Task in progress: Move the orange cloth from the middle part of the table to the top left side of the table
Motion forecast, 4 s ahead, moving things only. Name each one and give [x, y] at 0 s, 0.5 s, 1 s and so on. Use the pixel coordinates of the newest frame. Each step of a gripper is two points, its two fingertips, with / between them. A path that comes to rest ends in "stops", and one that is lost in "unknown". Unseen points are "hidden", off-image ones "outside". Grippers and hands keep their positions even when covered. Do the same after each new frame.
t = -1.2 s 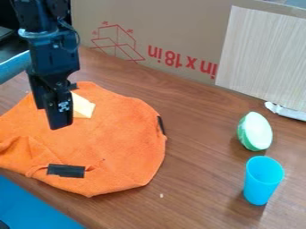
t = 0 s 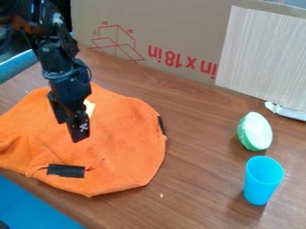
orange cloth: [81, 138] [81, 135] [81, 129] [82, 120] [85, 110] [87, 103] [89, 97] [92, 96] [92, 96]
yellow wedge block: [79, 105] [78, 103] [77, 99] [77, 92] [80, 84] [85, 78] [88, 73] stops
black robot gripper: [81, 140]/[64, 122] [84, 141]/[67, 125] [85, 136]/[68, 120] [86, 126]/[70, 112] [89, 115]/[73, 102] [92, 108]/[78, 95] [95, 101]/[82, 89] [100, 97]/[87, 85] [99, 78]/[86, 65]

